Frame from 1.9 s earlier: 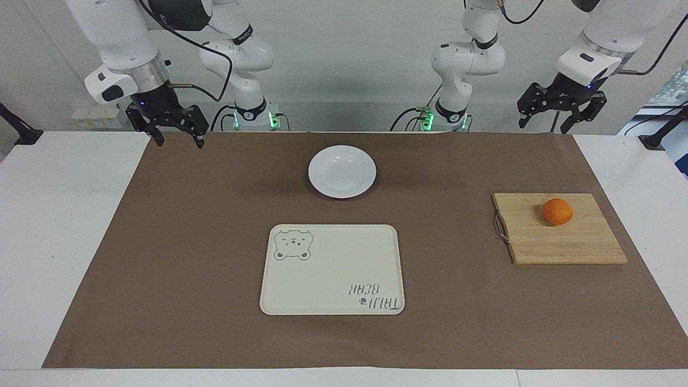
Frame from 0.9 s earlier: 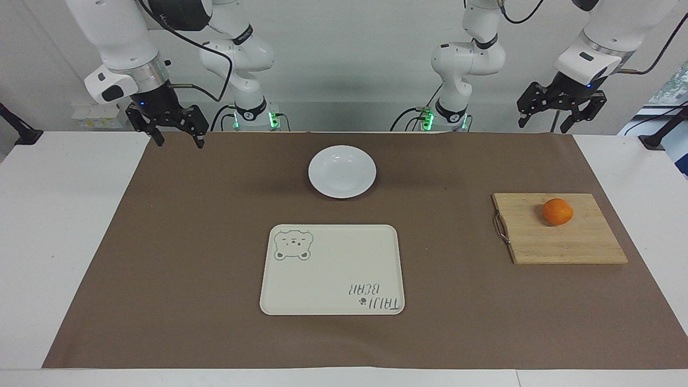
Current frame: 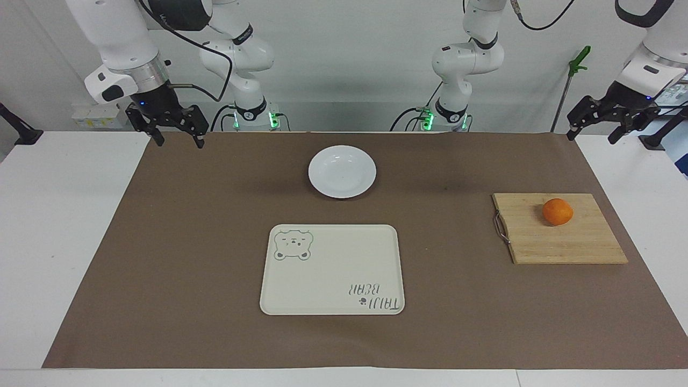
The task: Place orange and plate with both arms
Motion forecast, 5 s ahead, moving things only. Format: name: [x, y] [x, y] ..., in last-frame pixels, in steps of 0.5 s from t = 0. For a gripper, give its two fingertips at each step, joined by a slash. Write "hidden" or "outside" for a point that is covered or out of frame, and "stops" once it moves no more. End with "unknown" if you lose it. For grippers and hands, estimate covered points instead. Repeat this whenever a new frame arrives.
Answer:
orange: [557, 212] [557, 212] [557, 212] [557, 212] [561, 212] [561, 212] [523, 214] [497, 214] [451, 208] [400, 184] [359, 163]
robot's left gripper: [570, 138]/[608, 141] [580, 167]/[616, 171] [561, 190]/[592, 193] [550, 206]/[579, 209] [545, 214]/[573, 216] [545, 212]/[568, 214] [510, 212]/[535, 219] [457, 210]/[481, 221] [399, 187]/[418, 201] [354, 160]/[372, 174] [332, 152]/[350, 164]

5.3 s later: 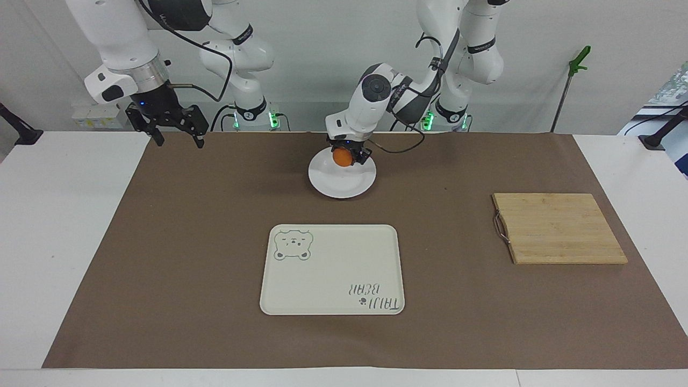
robot's left gripper: [330, 157]/[347, 169] [329, 159]/[347, 171] [332, 156]/[355, 171] [376, 158]/[405, 171] [445, 160]/[481, 169] [502, 127]/[543, 135] [520, 124]/[560, 130] [530, 124]/[570, 129] stops
robot's right gripper: [161, 143]/[198, 145] [164, 143]/[201, 146] [179, 147]/[214, 146] [203, 159]/[235, 155] [230, 161]/[256, 153] [247, 169]/[269, 160] [264, 172]/[282, 162] [282, 172]/[299, 161] [294, 173]/[310, 162] [300, 174]/[316, 164] [310, 173]/[325, 163]

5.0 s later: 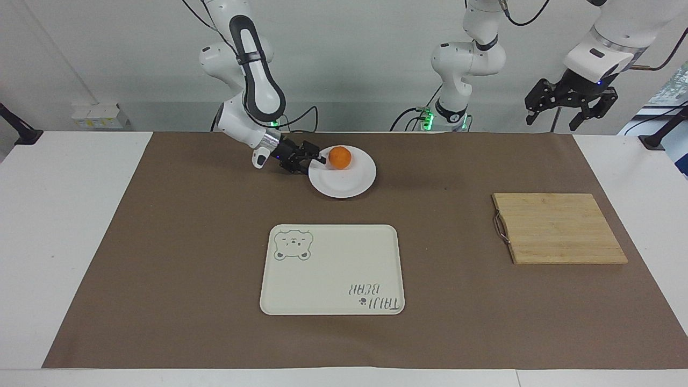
orange: [340, 157] [340, 157] [340, 157] [341, 158] [342, 158] [350, 168] [358, 182] [363, 182] [361, 190] [346, 205] [337, 238]
white plate: [342, 171] [342, 171] [342, 171] [343, 171] [344, 171] [346, 173] [349, 175] [351, 178] [348, 183] [336, 196] [326, 226]
robot's right gripper: [310, 173]/[325, 163] [310, 173]/[325, 164] [314, 173]/[323, 167] [316, 173]/[321, 170] [318, 172]/[319, 171] [319, 173]/[320, 172] [321, 175]/[321, 175] [322, 178]/[323, 178] [322, 180]/[323, 180] [305, 192]/[305, 191] [289, 219]/[289, 219]

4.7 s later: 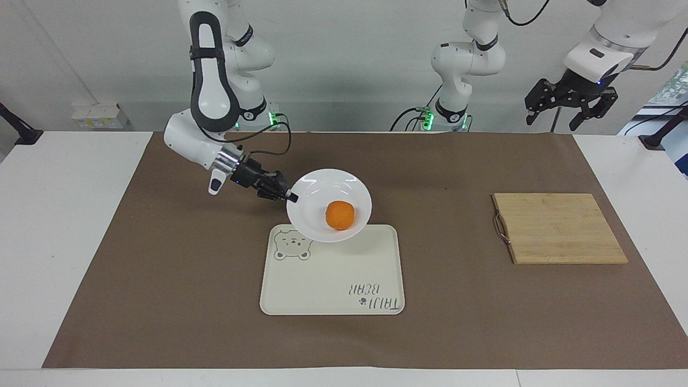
orange: [340, 215] [334, 255] [344, 263] [349, 256] stops
white plate: [329, 205] [324, 242] [333, 250] stops
robot's right gripper: [296, 202]/[297, 202] [289, 233]/[289, 232] [299, 245]/[300, 245] [306, 240]/[307, 240] [307, 240]/[308, 240] [306, 241]/[307, 240] [308, 241]/[309, 240] [307, 241]/[311, 240] [293, 247]/[309, 239] [258, 256]/[281, 246] [219, 250]/[249, 241]

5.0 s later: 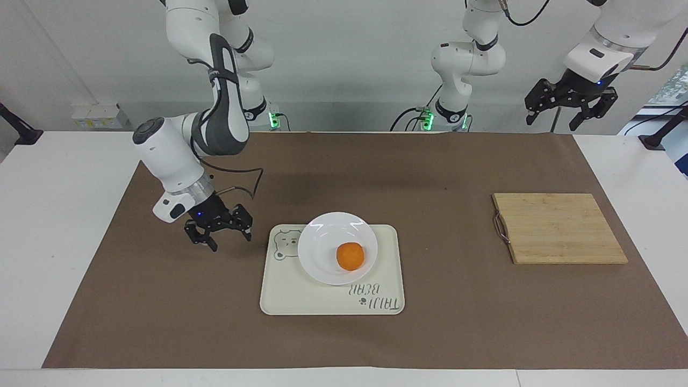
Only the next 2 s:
robot's right gripper: [219, 250]/[249, 241] [199, 216]/[233, 213] [183, 185]/[219, 185] [168, 157]/[206, 157] [161, 137]/[199, 138]

